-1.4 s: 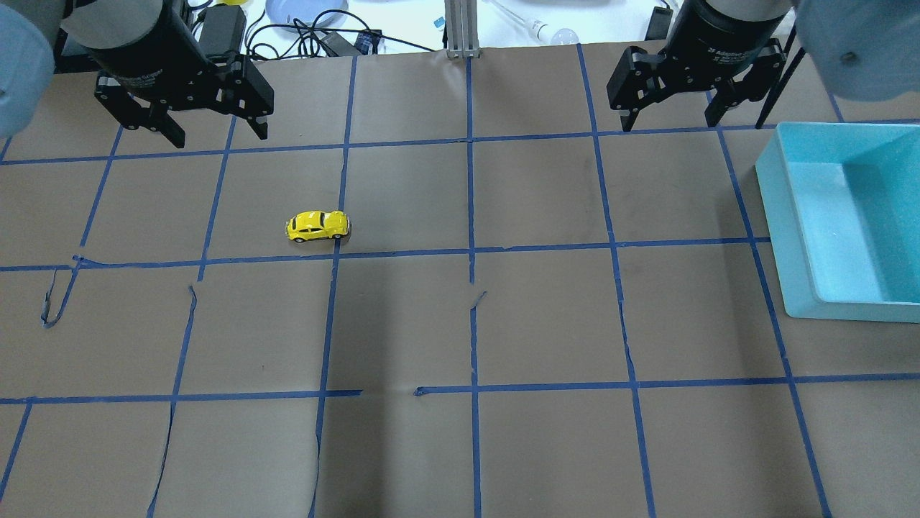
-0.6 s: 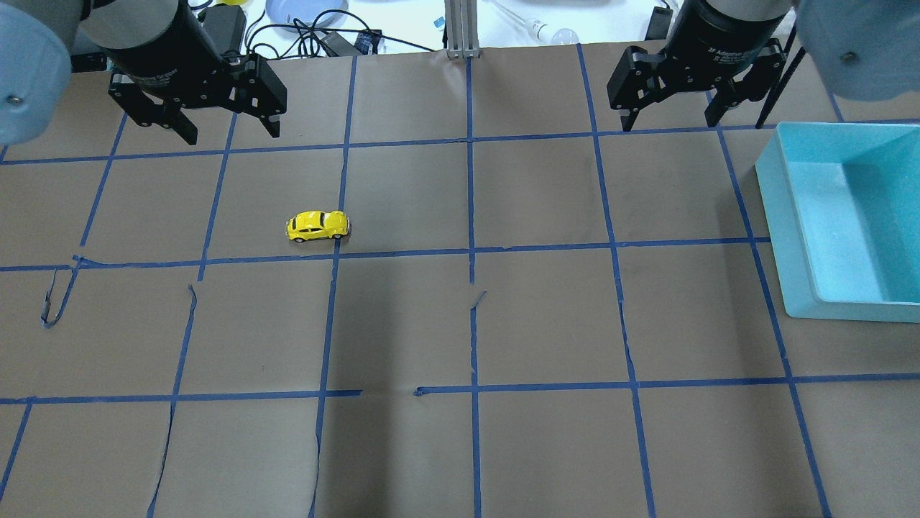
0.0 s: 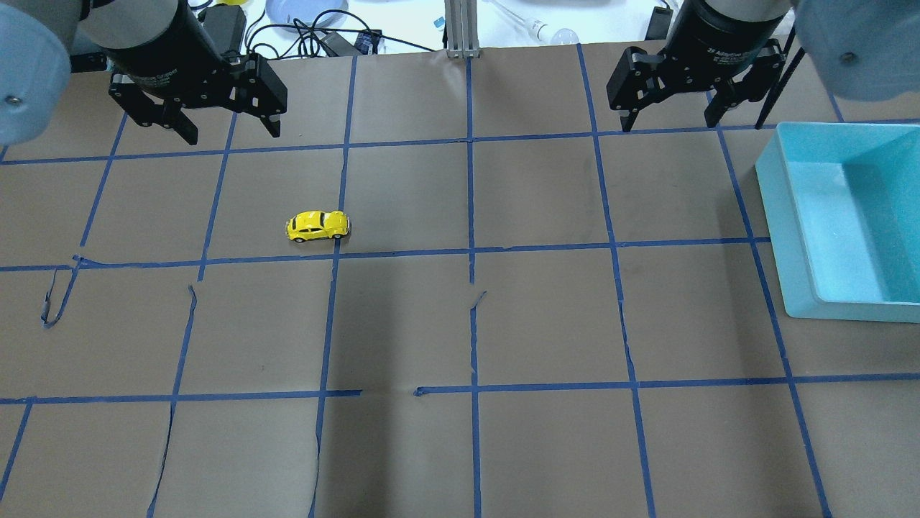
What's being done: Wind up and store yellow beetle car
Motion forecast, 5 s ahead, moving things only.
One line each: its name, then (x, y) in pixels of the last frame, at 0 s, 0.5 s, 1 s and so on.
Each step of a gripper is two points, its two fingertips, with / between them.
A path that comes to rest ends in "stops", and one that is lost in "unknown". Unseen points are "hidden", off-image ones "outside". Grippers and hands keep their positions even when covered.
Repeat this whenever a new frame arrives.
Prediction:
robot's left gripper: (199, 139)/(274, 130) (200, 134)/(274, 125) (201, 134)/(275, 125) (203, 137)/(277, 128) (211, 135)/(281, 140) (251, 156)/(299, 183) (287, 165)/(302, 208) (310, 176)/(303, 218) (319, 190)/(311, 230) (316, 190)/(312, 229) (312, 199)/(308, 238)

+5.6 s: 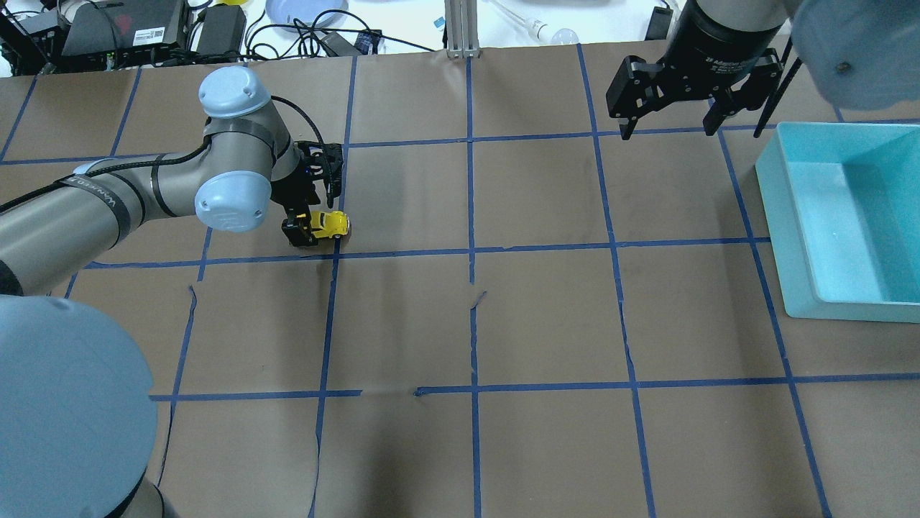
yellow beetle toy car: (318, 226) (318, 228) (316, 230) (309, 230) (295, 231) (280, 232) (266, 232) (251, 233) (246, 233) (332, 227) (501, 215)
robot's left gripper: (315, 205)/(314, 242) (317, 214)/(316, 240) (315, 219)/(314, 238) (312, 220)/(310, 240) (298, 222)/(296, 241) (282, 221)/(280, 241) (263, 222)/(260, 241) (248, 223)/(245, 242) (241, 224)/(238, 244) (238, 208)/(232, 250) (238, 205)/(233, 247)

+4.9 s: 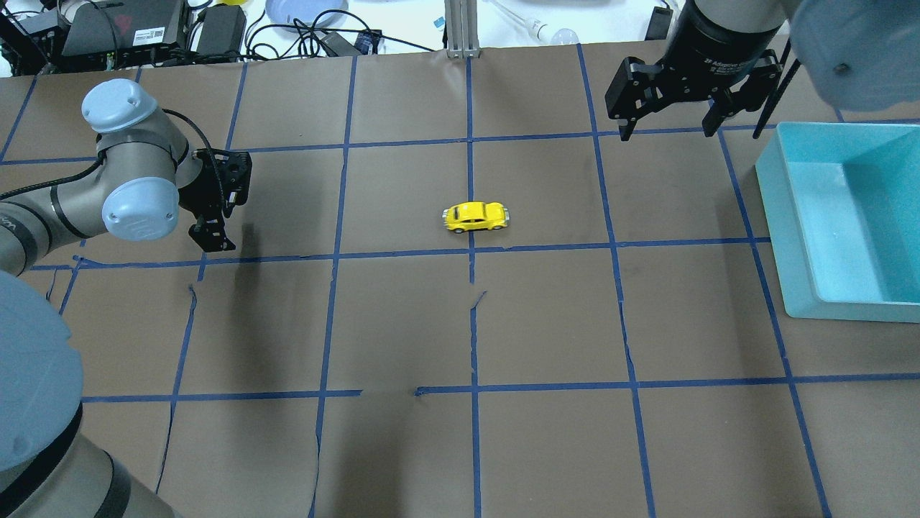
yellow beetle toy car: (476, 217) (684, 198) (714, 195) (719, 194) (722, 193) (722, 193) (722, 193) (722, 193) (722, 193) (722, 193) (728, 182)
robot's left gripper: (238, 206)/(232, 247) (243, 197)/(239, 239) (257, 181)/(264, 223) (252, 161)/(277, 200) (242, 160)/(294, 186) (229, 161)/(294, 177) (206, 165)/(276, 173) stops
robot's right gripper: (626, 134)/(703, 130) (626, 134)/(703, 130) (626, 134)/(703, 130) (632, 144)/(699, 122) (665, 169)/(701, 131) (708, 178)/(715, 135) (732, 183)/(722, 141) (728, 196)/(716, 155) (727, 206)/(714, 169) (728, 201)/(720, 177) (732, 191)/(725, 171)

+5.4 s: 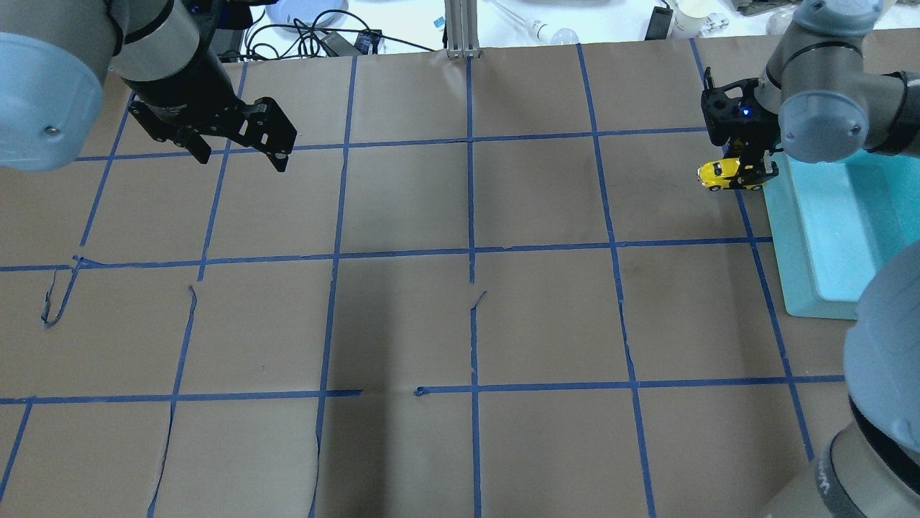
yellow beetle toy car: (733, 174) (765, 168) (837, 182) (852, 202) (843, 216) (833, 229) stops
robot's left gripper: (210, 159)/(281, 165) (210, 158)/(281, 164) (209, 158)/(280, 164) (209, 159)/(280, 165) (207, 159)/(277, 164) (200, 147)/(272, 153) stops
robot's right gripper: (736, 182)/(730, 161) (768, 173)/(762, 151) (845, 189)/(836, 166) (860, 211)/(850, 189) (847, 232)/(837, 210) (859, 238)/(840, 195) (894, 217)/(873, 167) outside outside (792, 167)/(838, 123) (686, 169)/(759, 141)

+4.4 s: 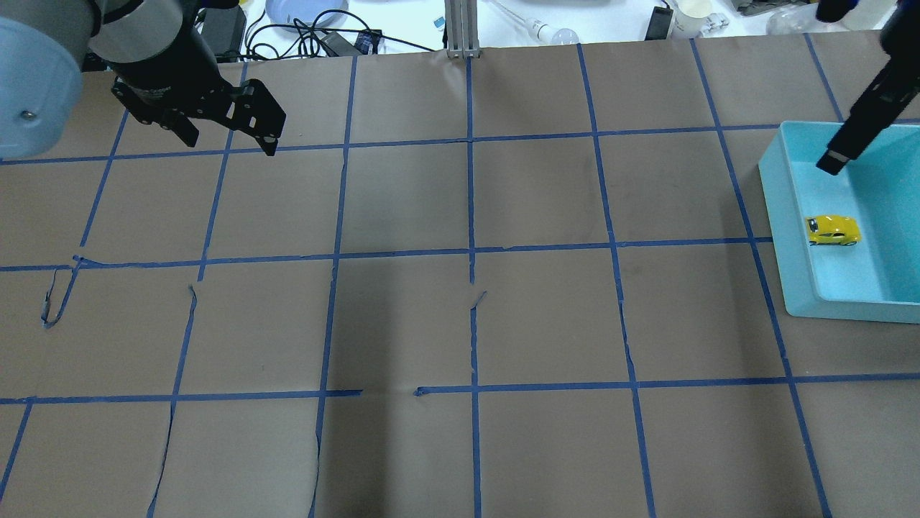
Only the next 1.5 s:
robot's right gripper: (828, 166)/(866, 120) (706, 170)/(772, 137) (646, 147)/(729, 136) (631, 126)/(713, 123)

